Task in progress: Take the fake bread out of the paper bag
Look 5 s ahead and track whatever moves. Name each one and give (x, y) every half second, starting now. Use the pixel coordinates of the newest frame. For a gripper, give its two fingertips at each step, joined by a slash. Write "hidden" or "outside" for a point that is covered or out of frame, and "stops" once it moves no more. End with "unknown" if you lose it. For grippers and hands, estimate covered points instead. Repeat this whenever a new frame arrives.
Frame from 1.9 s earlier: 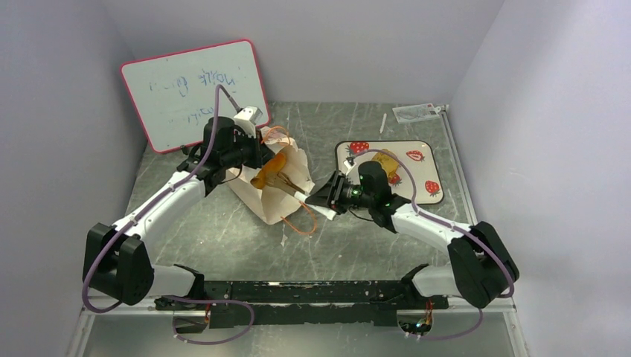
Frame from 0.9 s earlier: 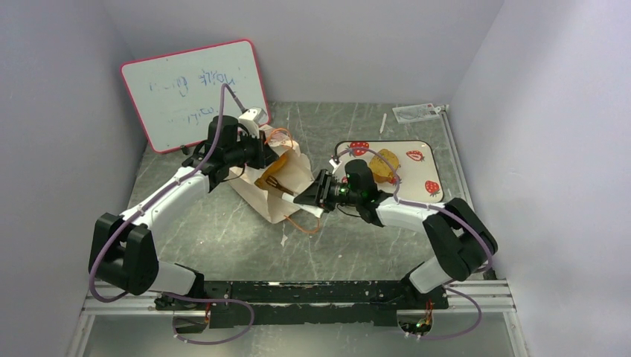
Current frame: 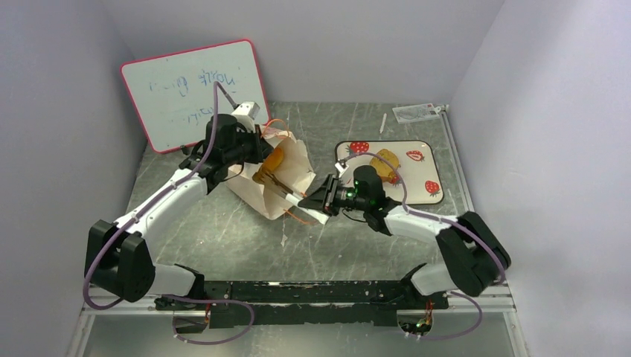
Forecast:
white-handled metal tongs: (293, 196) (316, 197) (337, 196) (363, 185) (392, 172) (406, 166) (407, 168) stops
ring-shaped fake bread: (260, 176) (278, 171) (298, 164) (331, 142) (385, 130) (413, 135) (414, 147) (415, 157) (418, 159) stops
robot's right gripper: (299, 204)/(301, 207) (319, 208)/(322, 210) (343, 205)/(346, 208) (364, 192)/(367, 196) (390, 176)/(392, 182) (403, 166)/(403, 173) (411, 164)/(409, 171) (405, 170)/(402, 175) (407, 170)/(401, 180) (409, 169)/(404, 179) (411, 171)/(408, 180)

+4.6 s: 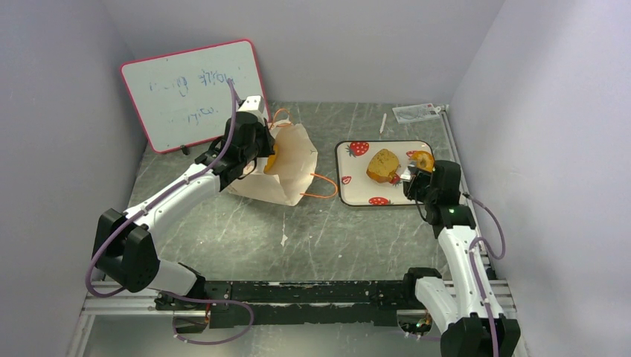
paper bag with orange handles: (273, 165) (273, 169) (273, 173) stops
white-handled metal tongs: (414, 172) (407, 172) (400, 172) (374, 179) (349, 187) (329, 199) (319, 192) (308, 185) (306, 182) (304, 179) (300, 179)
robot's left gripper: (274, 140)/(274, 140) (274, 143)/(274, 143) (276, 148)/(277, 148) (280, 153)/(281, 153) (281, 155)/(282, 155) (280, 156)/(280, 156) stops
robot's right gripper: (410, 168)/(406, 178) (410, 170)/(409, 180) (398, 176)/(402, 182) (388, 185)/(393, 189) (350, 195)/(357, 195) (335, 209)/(341, 208) (315, 210)/(322, 210) (310, 188)/(315, 193) (305, 182)/(310, 188) (306, 183)/(312, 189) (300, 180)/(307, 187)

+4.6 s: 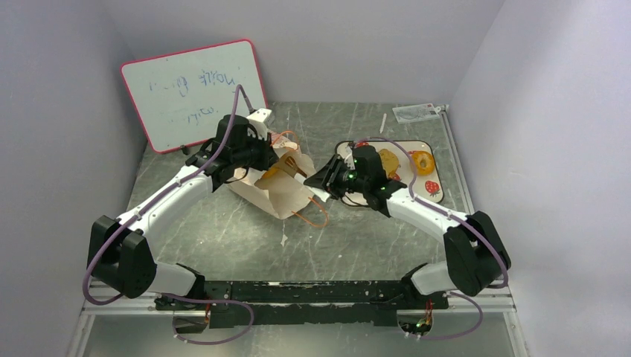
paper bag with orange handles: (273, 178) (273, 178) (272, 178) (271, 175) (269, 172) (265, 175) (257, 178) (244, 177) (235, 183) (232, 186) (229, 185)
white-handled metal tongs: (304, 178) (299, 179) (294, 180) (298, 180) (302, 180) (302, 192) (307, 204) (317, 216) (318, 222) (314, 226) (314, 227)
oblong orange fake bread: (272, 170) (272, 170) (272, 170) (270, 171) (267, 173) (262, 174) (256, 177) (245, 179) (233, 186) stops
robot's left gripper: (279, 159)/(280, 159) (281, 161)/(281, 161) (281, 161)/(281, 161) (275, 155)/(275, 155) (271, 148)/(272, 148) (266, 154)/(267, 154) (258, 159)/(259, 159) (245, 160)/(246, 160) (229, 164)/(229, 164) (234, 174)/(235, 174) (239, 177)/(240, 177)
robot's right gripper: (305, 182)/(311, 188) (298, 179)/(306, 187) (294, 179)/(298, 182) (299, 179)/(301, 180) (308, 187)/(309, 188) (307, 203)/(308, 203) (319, 213)/(321, 214) (336, 221)/(337, 221) (327, 224)/(329, 224) (319, 230)/(324, 230) (308, 232)/(327, 229)

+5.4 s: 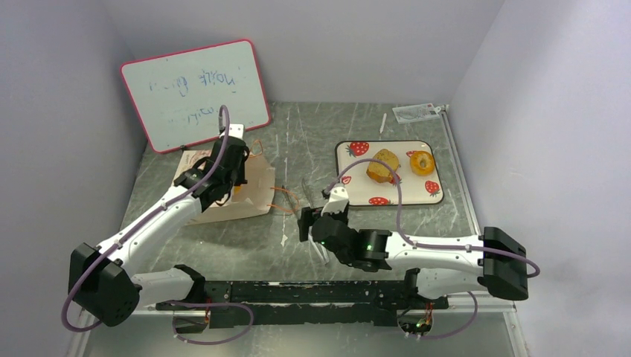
paper bag with orange handles: (227, 184) (226, 182) (226, 177) (226, 172) (226, 170) (225, 171) (225, 172) (225, 173) (225, 174) (227, 178) (229, 183)
oblong orange fake bread: (233, 187) (233, 184) (234, 180) (234, 176) (234, 175) (234, 175) (235, 175) (235, 175) (235, 176) hidden hidden
robot's left gripper: (238, 171)/(239, 171) (241, 168)/(241, 168) (244, 161)/(245, 161) (245, 157)/(245, 157) (243, 154)/(244, 155) (243, 157)/(244, 157) (243, 160)/(243, 160) (243, 161)/(243, 161) (244, 163)/(244, 163) (245, 169)/(246, 169) (249, 174)/(250, 174)
robot's right gripper: (299, 220)/(324, 215) (295, 221)/(324, 213) (301, 231)/(329, 222) (302, 232)/(329, 225) (301, 230)/(325, 224) (303, 228)/(321, 224) (309, 237)/(323, 234) (296, 233)/(317, 227) (309, 236)/(320, 233) (310, 233)/(319, 231) (308, 229)/(317, 226)

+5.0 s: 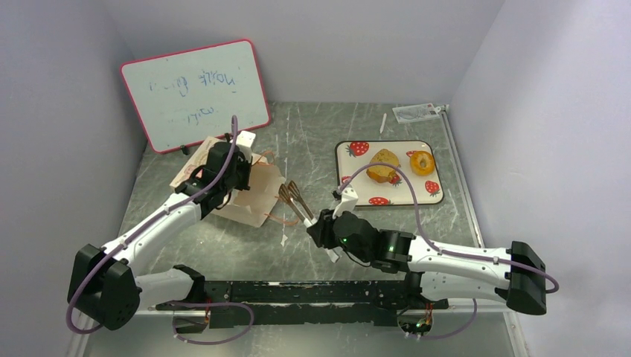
white-handled metal tongs: (310, 221) (296, 217) (283, 213) (284, 212) (280, 210) (275, 206) (271, 203) (277, 205) (286, 206) (306, 203) (330, 202)
oblong orange fake bread: hidden hidden (251, 188) (252, 190) (252, 191) (252, 191) (251, 191) (251, 190) (254, 186) (272, 175) (304, 171)
robot's right gripper: (309, 229)/(317, 226) (293, 233)/(301, 231) (283, 218)/(290, 220) (280, 217)/(288, 220) (277, 216)/(285, 220) (271, 207)/(278, 211) (267, 206)/(272, 210) (273, 206)/(278, 210) (282, 209)/(288, 212) (305, 207)/(310, 210) (332, 207)/(339, 210)

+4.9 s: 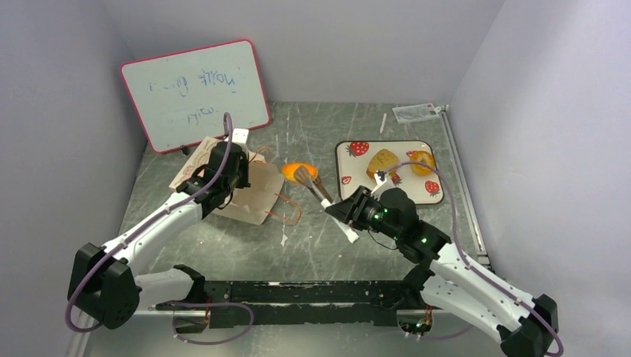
white-handled metal tongs: (327, 204) (343, 194) (357, 184) (358, 180) (358, 184) (358, 188) (358, 192) (359, 196) (361, 200) (362, 204) (362, 207)
oblong orange fake bread: (300, 173) (326, 163) (350, 152) (352, 150) (352, 156) (351, 159) (352, 162) (354, 164) (356, 164) (357, 168) (357, 171)
robot's right gripper: (328, 209)/(334, 212) (343, 197)/(351, 201) (355, 186)/(364, 190) (354, 182)/(364, 185) (355, 188)/(364, 191) (354, 192)/(364, 195) (354, 197)/(364, 200) (354, 203)/(366, 207) (355, 205)/(367, 209) (357, 208)/(369, 212) (359, 210)/(369, 214)

